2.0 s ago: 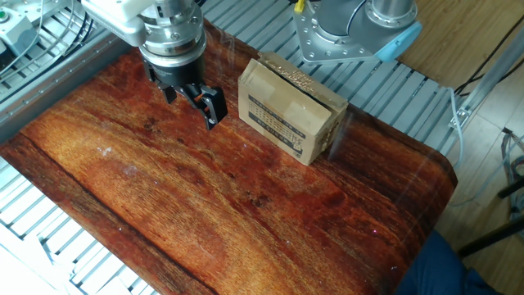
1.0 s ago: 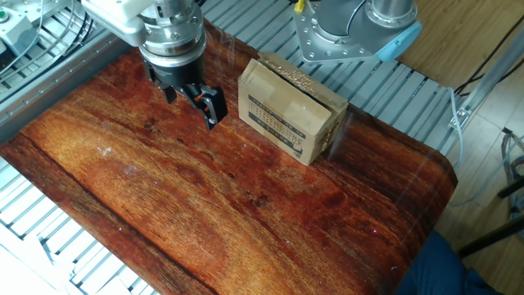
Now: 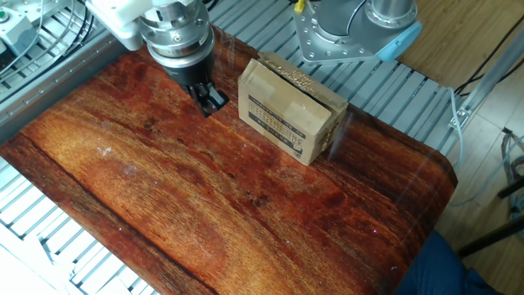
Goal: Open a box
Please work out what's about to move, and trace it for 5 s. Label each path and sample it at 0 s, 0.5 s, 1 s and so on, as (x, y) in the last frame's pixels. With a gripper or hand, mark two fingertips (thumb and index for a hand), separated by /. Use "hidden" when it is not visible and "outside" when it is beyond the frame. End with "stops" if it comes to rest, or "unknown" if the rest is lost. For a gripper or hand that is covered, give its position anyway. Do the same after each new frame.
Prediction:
human hand: outside outside outside outside outside outside outside outside outside (425, 266)/(409, 263) (324, 152)/(327, 125)
gripper: (208, 110)/(207, 109) (207, 103)/(207, 103) (203, 99)/(203, 99) (201, 95)/(200, 94) (193, 91)/(192, 90) (193, 96)/(192, 96) (227, 87)/(227, 87) (230, 86)/(230, 86) (219, 88)/(219, 88) (245, 74)/(244, 74) (282, 67)/(281, 67)

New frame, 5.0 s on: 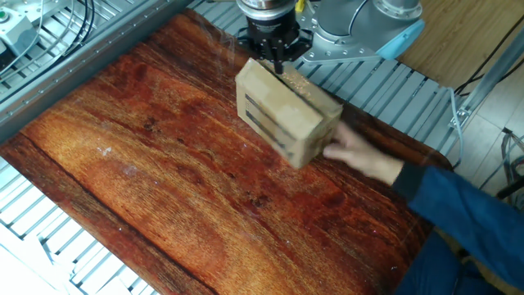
brown cardboard box: (286, 111) (278, 113) (274, 114) (274, 114) (273, 115) (261, 116) (271, 113) stops
human hand: (324, 152)/(327, 125) (339, 190)/(326, 162) outside outside outside outside outside outside outside outside outside
gripper: (279, 67)/(279, 67) (284, 70)/(283, 70) (277, 77)/(277, 77) (278, 84)/(278, 84) (279, 92)/(279, 92) (256, 95)/(255, 95) (240, 94)/(240, 94) (231, 100)/(231, 100) (238, 107)/(238, 107) (242, 108)/(242, 108) (244, 94)/(244, 94)

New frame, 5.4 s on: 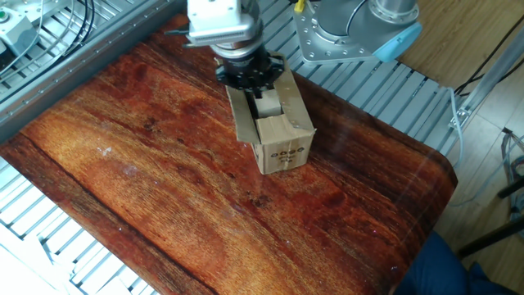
brown cardboard box: (271, 112) (272, 112) (274, 111) (275, 111) (277, 111) (280, 112) (282, 112) (278, 110) stops
gripper: (260, 93)/(259, 94) (281, 93)/(280, 93) (297, 86)/(296, 86) (304, 82)/(304, 82) (310, 90)/(310, 90) (313, 103)/(313, 103) (311, 108)/(311, 108) (302, 91)/(301, 91) (269, 87)/(269, 87) (259, 83)/(259, 83) (260, 86)/(260, 86)

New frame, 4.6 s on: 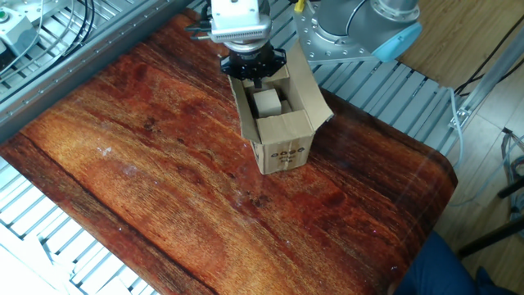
gripper: (260, 83)/(259, 83) (261, 87)/(260, 87) (264, 88)/(263, 88) (263, 82)/(263, 82) (263, 73)/(262, 73) (263, 66)/(262, 66) (263, 59)/(263, 59) (265, 55)/(265, 55) (268, 70)/(267, 70) (272, 91)/(271, 91) (271, 91)/(271, 91)

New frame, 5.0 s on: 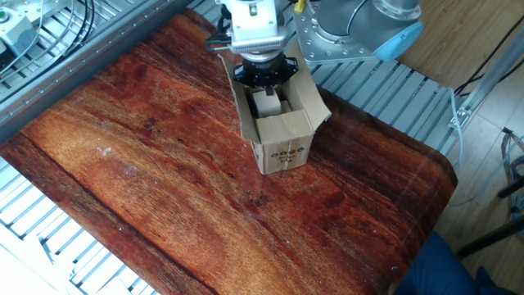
brown cardboard box: (276, 109) (273, 106) (271, 101) stops
gripper: (271, 91)/(270, 91) (267, 83)/(266, 83) (265, 76)/(265, 77) (264, 69)/(263, 70) (261, 60)/(260, 60) (257, 50)/(257, 50) (247, 43)/(247, 43) (239, 49)/(238, 49) (234, 60)/(234, 60) (239, 56)/(238, 57) (249, 56)/(249, 56)

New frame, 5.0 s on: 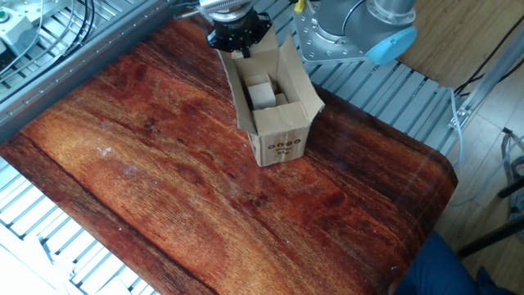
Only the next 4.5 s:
human hand: outside outside outside outside outside (397, 236)/(376, 211) (337, 192)/(320, 164) (317, 178)/(300, 155) (315, 177)/(299, 156) (320, 181)/(306, 164)
gripper: (247, 53)/(247, 54) (258, 76)/(258, 76) (272, 99)/(272, 99) (279, 110)/(278, 110) (282, 110)/(282, 110) (287, 106)/(286, 106) (295, 114)/(295, 114) (291, 138)/(291, 138) (281, 152)/(281, 152) (260, 135)/(260, 135)

